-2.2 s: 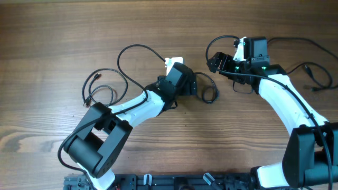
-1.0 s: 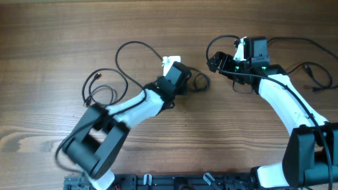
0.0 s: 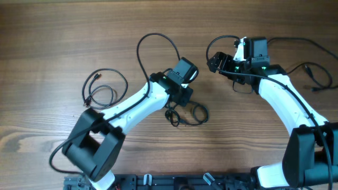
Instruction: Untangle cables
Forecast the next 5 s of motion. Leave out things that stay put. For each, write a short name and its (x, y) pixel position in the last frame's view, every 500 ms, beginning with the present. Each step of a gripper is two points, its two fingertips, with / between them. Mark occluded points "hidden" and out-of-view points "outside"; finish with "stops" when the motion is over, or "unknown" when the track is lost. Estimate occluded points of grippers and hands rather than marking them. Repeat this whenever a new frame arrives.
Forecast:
knotted black cable: (187, 113) (187, 113) (191, 111) (194, 108) (180, 113) (180, 112) (181, 107) (194, 101) (208, 96) (222, 90) (203, 90)
robot's left gripper: (179, 91)/(184, 94) (186, 101)/(191, 107) (186, 90)/(186, 90) (187, 94)/(187, 95) (175, 100)/(175, 100) (175, 99)/(175, 99) (173, 97)/(173, 97) (175, 100)/(175, 100) (177, 100)/(177, 100) (176, 98)/(177, 100) (173, 80)/(187, 85)
robot's right gripper: (208, 62)/(228, 71) (208, 62)/(228, 71) (206, 68)/(224, 75) (210, 90)/(215, 89) (204, 96)/(206, 95) (195, 95)/(195, 95) (278, 71)/(278, 71) (202, 93)/(208, 92) (206, 95)/(206, 95) (247, 87)/(247, 88) (199, 77)/(199, 77)

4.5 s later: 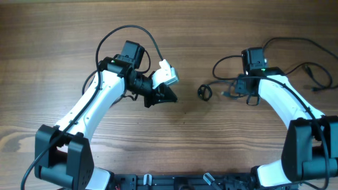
knotted black cable: (222, 90) (203, 90) (185, 90) (183, 94) (186, 99) (189, 105) (188, 105) (180, 96) (178, 94) (176, 92) (174, 92)
robot's left gripper: (176, 98)/(177, 100) (173, 80)/(187, 85) (191, 85)/(192, 84) (170, 92)/(170, 92) (156, 95)/(177, 88) (106, 93)/(128, 81) (105, 93)/(127, 81) (148, 84)/(157, 85) (161, 85)/(161, 85) (158, 85)/(158, 85) (160, 88)/(161, 88)
robot's right gripper: (247, 87)/(247, 88) (199, 77)/(199, 77) (195, 75)/(195, 75) (221, 72)/(221, 72) (207, 82)/(218, 83) (171, 96)/(179, 93) (170, 96)/(170, 96) (173, 78)/(174, 78) (169, 74)/(169, 75) (189, 70)/(189, 69) (165, 82)/(170, 84)

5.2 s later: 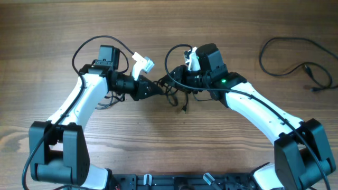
knotted black cable: (174, 93) (175, 94) (177, 89) (174, 90) (175, 99) (174, 119) (174, 129) (177, 124) (272, 84) stops
robot's left gripper: (161, 91)/(161, 91) (163, 94)/(163, 94) (163, 93)/(167, 100) (164, 92)/(164, 92) (132, 82)/(147, 81) (128, 82)/(150, 80) (126, 82)/(148, 79) (126, 82)/(148, 79) (125, 82)/(148, 80) (125, 72)/(125, 72) (109, 93)/(112, 91)
robot's right gripper: (164, 79)/(168, 82) (162, 82)/(164, 83) (169, 77)/(170, 78) (163, 94)/(163, 94) (171, 83)/(176, 88) (176, 101)/(195, 108) (158, 129)/(179, 142) (179, 126)/(179, 126) (283, 81)/(287, 89) (218, 64)/(238, 78) (177, 81)/(198, 89)

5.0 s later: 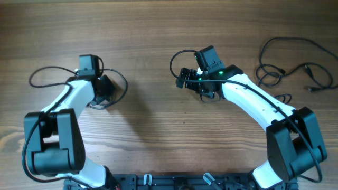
coiled black cable: (105, 89) (149, 93) (151, 94) (171, 90) (221, 77) (237, 77) stops
robot's left gripper: (107, 93)/(108, 91) (161, 94)/(169, 91) (118, 98)/(138, 85) stops
robot's right gripper: (177, 81)/(198, 89) (178, 81)/(199, 88) (147, 96)/(168, 94) (176, 89)/(178, 89) (225, 62)/(226, 62) (242, 63)/(266, 74) (241, 63)/(266, 74) (241, 63)/(266, 74) (251, 52)/(277, 65) (286, 57)/(316, 72) (307, 120)/(337, 131)

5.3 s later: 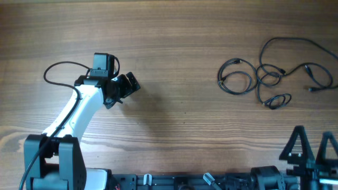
robot's left gripper: (118, 98)/(138, 85) (118, 98)/(138, 85) (118, 98)/(138, 85) (118, 98)/(138, 85) (118, 98)/(138, 85) (108, 82)/(130, 70) (107, 113)/(128, 102) (87, 94)/(109, 99) (95, 100)/(115, 96) (94, 101)/(119, 100) (94, 101)/(119, 100)
robot's right gripper: (300, 125)/(329, 130) (257, 103)/(298, 94) (231, 102)/(259, 94) stops

